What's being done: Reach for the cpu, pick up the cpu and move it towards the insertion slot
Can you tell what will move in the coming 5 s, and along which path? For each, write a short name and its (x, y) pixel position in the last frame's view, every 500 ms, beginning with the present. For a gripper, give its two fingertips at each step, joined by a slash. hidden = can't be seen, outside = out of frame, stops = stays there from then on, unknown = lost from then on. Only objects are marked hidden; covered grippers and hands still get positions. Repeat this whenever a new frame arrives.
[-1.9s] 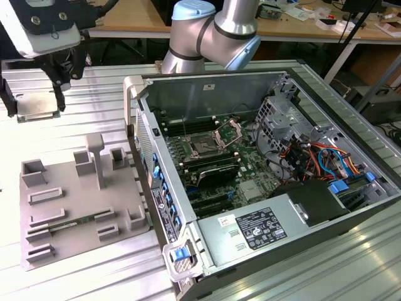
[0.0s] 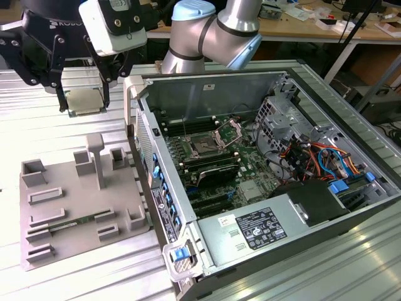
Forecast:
square silver CPU chip: (85, 102) (93, 101) (101, 101) (109, 100) (115, 100) (122, 99) (128, 98) (135, 97) (140, 97) (146, 97) (150, 96)
gripper: (103, 101)/(67, 106) (109, 100)/(74, 105) (118, 100)/(84, 104) (126, 99)/(92, 103) (131, 98)/(98, 103) (137, 98)/(105, 102) (143, 97)/(111, 101) (150, 97)/(119, 101) (155, 96)/(124, 100) (160, 96)/(129, 100) (164, 96)/(134, 99)

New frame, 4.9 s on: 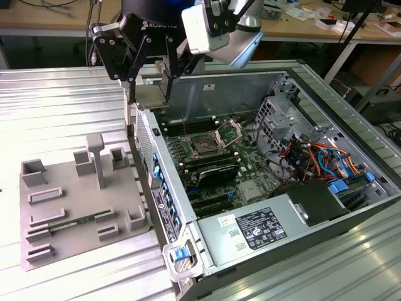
square silver CPU chip: (150, 97) (153, 96) (157, 96) (162, 95) (166, 95) (172, 95) (178, 94) (183, 94) (186, 93) (190, 93) (195, 92)
gripper: (163, 96)/(134, 99) (166, 95)/(137, 99) (170, 95)/(141, 98) (175, 95)/(146, 98) (179, 94)/(151, 98) (184, 94)/(157, 97) (190, 93)/(163, 96) (194, 93)/(167, 96) (198, 92)/(172, 95) (202, 92)/(176, 95) (206, 92)/(181, 95)

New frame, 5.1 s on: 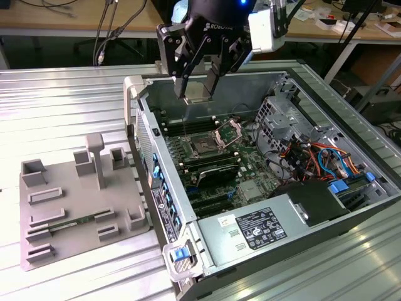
square silver CPU chip: (195, 92) (200, 92) (205, 91) (207, 90) (209, 90) (211, 89) (213, 89) (214, 89) (216, 89) stops
gripper: (207, 92)/(182, 95) (211, 91)/(186, 94) (215, 91)/(191, 94) (218, 91)/(194, 93) (218, 89)/(194, 91) (218, 88)/(194, 91) (223, 87)/(200, 91) (223, 87)/(200, 91) (225, 88)/(201, 92) stops

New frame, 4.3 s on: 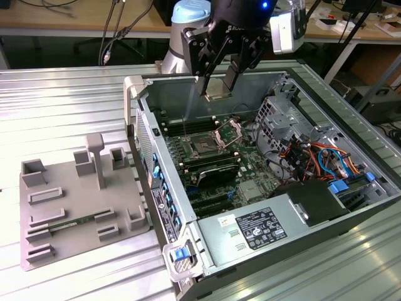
square silver CPU chip: (217, 90) (218, 90) (218, 90) (219, 90) (220, 90) (221, 90) (222, 90) (223, 90) (225, 90) stops
gripper: (226, 88)/(202, 92) (227, 88)/(204, 92) (227, 88)/(204, 92) (228, 88)/(205, 92) (229, 88)/(206, 92) (230, 88)/(207, 92) (231, 89)/(208, 92) (232, 89)/(210, 92) (234, 89)/(211, 93) stops

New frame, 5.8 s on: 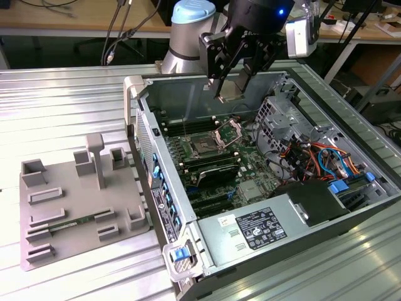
square silver CPU chip: (230, 92) (231, 92) (232, 92) (234, 92) (236, 92) (237, 92) (239, 92) (240, 93) (241, 93) stops
gripper: (238, 89)/(216, 93) (239, 90)/(217, 94) (240, 90)/(219, 94) (242, 90)/(220, 94) (244, 90)/(222, 94) (246, 90)/(224, 94) (247, 91)/(226, 94) (248, 91)/(227, 95) (249, 91)/(228, 95) stops

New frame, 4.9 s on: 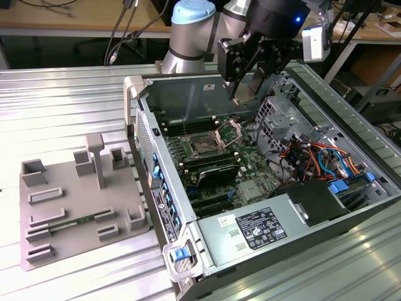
square silver CPU chip: (244, 93) (245, 94) (246, 94) (247, 94) (248, 94) (249, 94) (251, 94) (252, 95) (253, 95) stops
gripper: (251, 91)/(230, 95) (252, 92)/(231, 95) (253, 92)/(233, 95) (254, 92)/(234, 96) (255, 92)/(235, 96) (256, 92)/(236, 96) (257, 92)/(237, 96) (258, 92)/(238, 96) (259, 93)/(239, 96) stops

